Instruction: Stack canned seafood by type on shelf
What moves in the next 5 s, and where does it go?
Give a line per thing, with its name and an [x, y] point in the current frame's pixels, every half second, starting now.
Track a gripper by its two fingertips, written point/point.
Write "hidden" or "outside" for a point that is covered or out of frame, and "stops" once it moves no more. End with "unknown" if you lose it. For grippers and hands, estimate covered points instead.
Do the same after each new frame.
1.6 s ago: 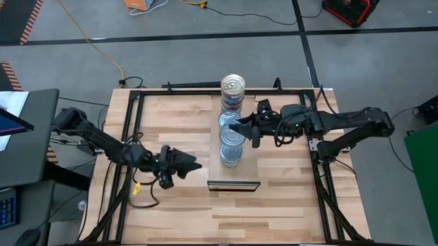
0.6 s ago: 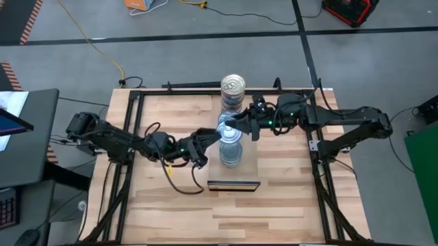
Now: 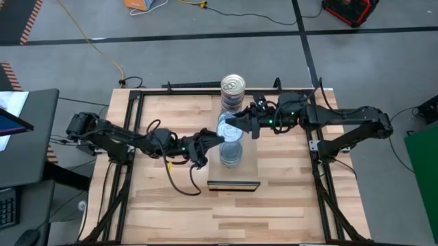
blue seafood can with pull-tab lid: [230, 132] [230, 132] [229, 131] [228, 128] [230, 124] [233, 122] stops
robot's left gripper: [224, 140]/[225, 136] [224, 138]/[226, 136] [222, 140]/[224, 139] [222, 139]/[223, 142] [222, 124]/[223, 130] [229, 127]/[228, 131] [229, 128]/[228, 134] [229, 126]/[228, 133] [229, 122]/[227, 131] [228, 122]/[227, 131] [229, 126]/[227, 135]
robot's right gripper: [226, 122]/[227, 119] [226, 124]/[227, 119] [236, 117]/[237, 111] [254, 118]/[256, 110] [251, 124]/[254, 115] [251, 130]/[253, 120] [250, 132]/[252, 123] [246, 136]/[248, 125] [241, 137]/[244, 126] stops

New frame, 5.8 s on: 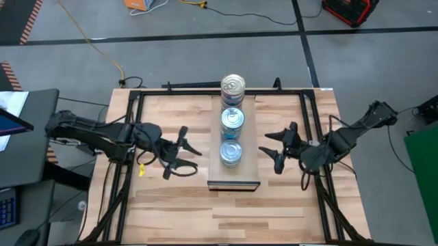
robot's left gripper: [202, 156]/[198, 165] [192, 158]/[191, 165] [187, 155]/[186, 162] [184, 150]/[184, 157] [177, 142]/[177, 149] [172, 144]/[172, 151] [174, 146]/[173, 153] [174, 145]/[174, 151] [169, 134]/[171, 140] stops
robot's right gripper: [259, 146]/[265, 134] [265, 155]/[268, 143] [266, 155]/[269, 145] [277, 145]/[280, 134] [279, 148]/[280, 137] [285, 137]/[287, 126] [279, 140]/[281, 130] [278, 135]/[280, 123] [276, 124]/[279, 115] [275, 127]/[277, 118] [274, 127]/[277, 119]

